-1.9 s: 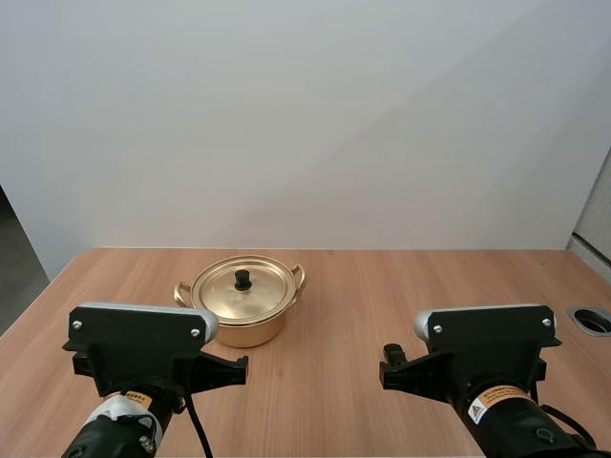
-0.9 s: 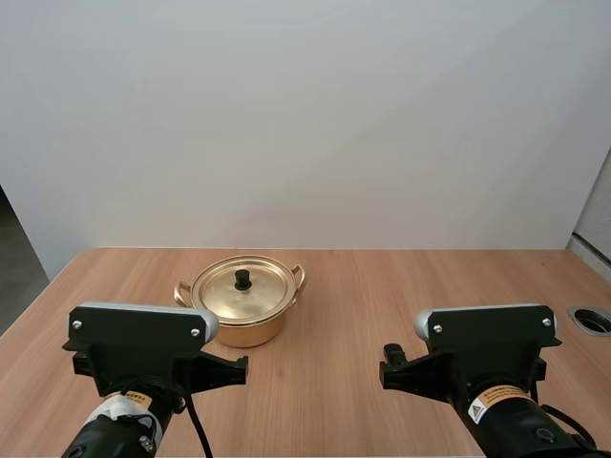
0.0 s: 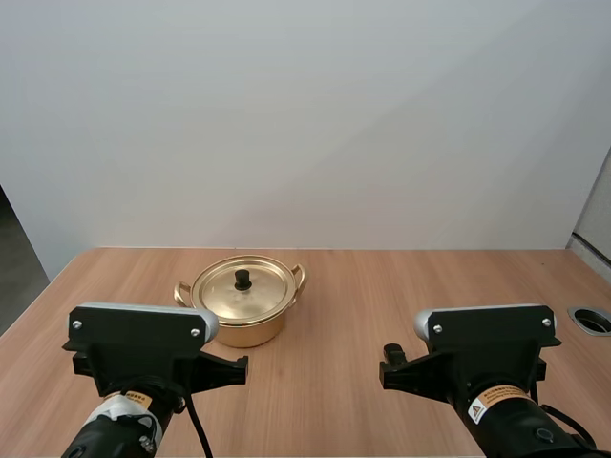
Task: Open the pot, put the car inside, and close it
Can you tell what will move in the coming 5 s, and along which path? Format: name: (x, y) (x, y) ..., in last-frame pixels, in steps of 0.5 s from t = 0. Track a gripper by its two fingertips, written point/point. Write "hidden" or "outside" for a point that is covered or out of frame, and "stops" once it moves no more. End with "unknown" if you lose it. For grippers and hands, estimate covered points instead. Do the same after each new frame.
robot's left gripper: (190, 324)/(190, 324) (190, 324)/(190, 324) (190, 324)/(190, 324) (190, 324)/(190, 324) (117, 191)/(117, 191) (146, 132)/(146, 132) (203, 154)/(219, 162) (218, 229)/(249, 239) (220, 258)/(254, 265) (228, 268)/(256, 274) (238, 270)/(241, 271)
robot's right gripper: (434, 337)/(434, 337) (434, 337)/(434, 337) (434, 337)/(434, 337) (434, 337)/(434, 337) (486, 256)/(486, 256) (509, 236)/(509, 236) (451, 279)/(451, 279) (418, 274)/(418, 274) stops

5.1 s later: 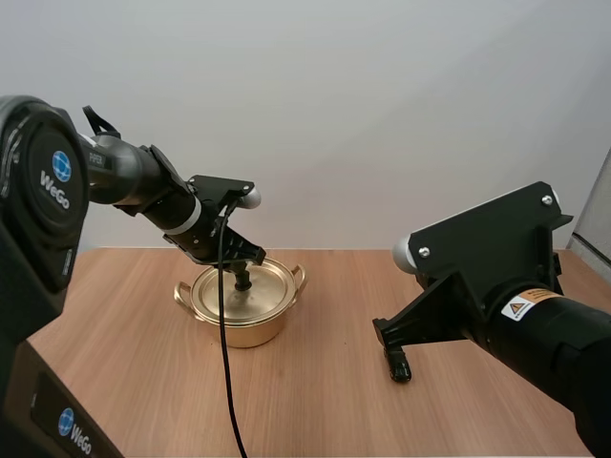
gold pot lid with black knob: (243, 289) (243, 289) (241, 290) (244, 188) (225, 99) (231, 82) (234, 82) (229, 80) (222, 77) (225, 48) (222, 47)
black toy car: (397, 364) (397, 364) (397, 364) (397, 364) (397, 364) (397, 364) (397, 364) (386, 322) (371, 270) (281, 249) (260, 272)
robot's left gripper: (236, 270)/(245, 272) (229, 269)/(256, 276) (237, 280)/(250, 284) (240, 166)/(256, 169) (210, 69)/(234, 74) (211, 57)/(237, 63) (214, 61)/(240, 67) (214, 61)/(240, 68) (208, 67)/(234, 72) (199, 28)/(227, 23) (203, 7)/(236, 7)
robot's right gripper: (422, 273)/(422, 273) (422, 273)/(422, 273) (423, 274)/(423, 274) (426, 277)/(428, 277) (392, 323)/(429, 312) (385, 341)/(418, 329) (387, 351)/(417, 339) (386, 368)/(415, 356) (383, 304)/(402, 296) (276, 255)/(292, 244) (250, 294)/(265, 283)

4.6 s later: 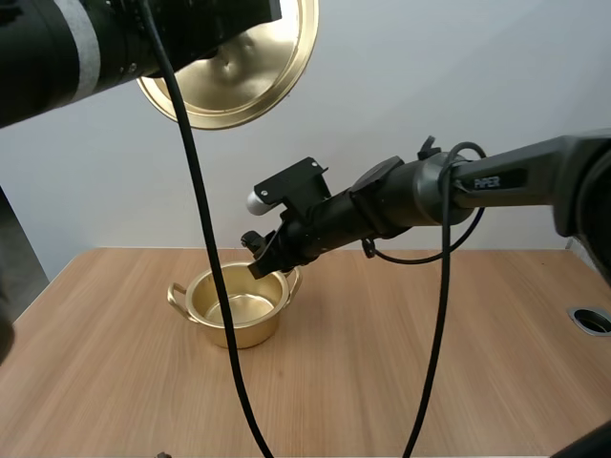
gold pot lid with black knob: (226, 40) (221, 49) (212, 69) (195, 148) (220, 246) (237, 269) (235, 285) stops
black toy car: (258, 247) (260, 278) (263, 303) (264, 303) (264, 303) (264, 303) hidden hidden hidden hidden hidden
robot's left gripper: (195, 13)/(224, 9) (203, 12)/(236, 13) (171, 29)/(204, 32) (185, 148)/(208, 153) (217, 234)/(232, 239) (232, 253)/(245, 259) (236, 271)/(248, 277) (229, 271)/(256, 283) (223, 231)/(263, 241) (209, 205)/(255, 217) (169, 314)/(225, 322)
robot's right gripper: (260, 261)/(276, 250) (250, 298)/(265, 287) (264, 263)/(265, 263) (378, 183)/(378, 183) (443, 176)/(443, 176) (447, 169)/(447, 169) (447, 170)/(447, 170) (446, 171)/(446, 171) (443, 190)/(443, 190) (427, 231)/(427, 231) (394, 238)/(394, 238)

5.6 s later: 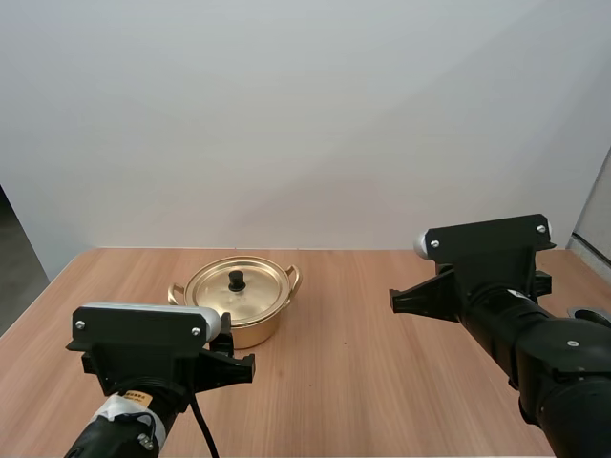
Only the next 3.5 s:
robot's left gripper: (169, 319)/(228, 322) (203, 326)/(206, 327) (202, 324)/(202, 324) (176, 326)/(176, 326) (181, 328)/(181, 328) (179, 323)/(179, 323) stops
robot's right gripper: (444, 271)/(444, 271) (419, 301)/(419, 301) (458, 283)/(458, 283) (440, 294)/(440, 294) (468, 279)/(468, 279) (403, 317)/(403, 317) (422, 340)/(422, 340) (433, 338)/(433, 338)

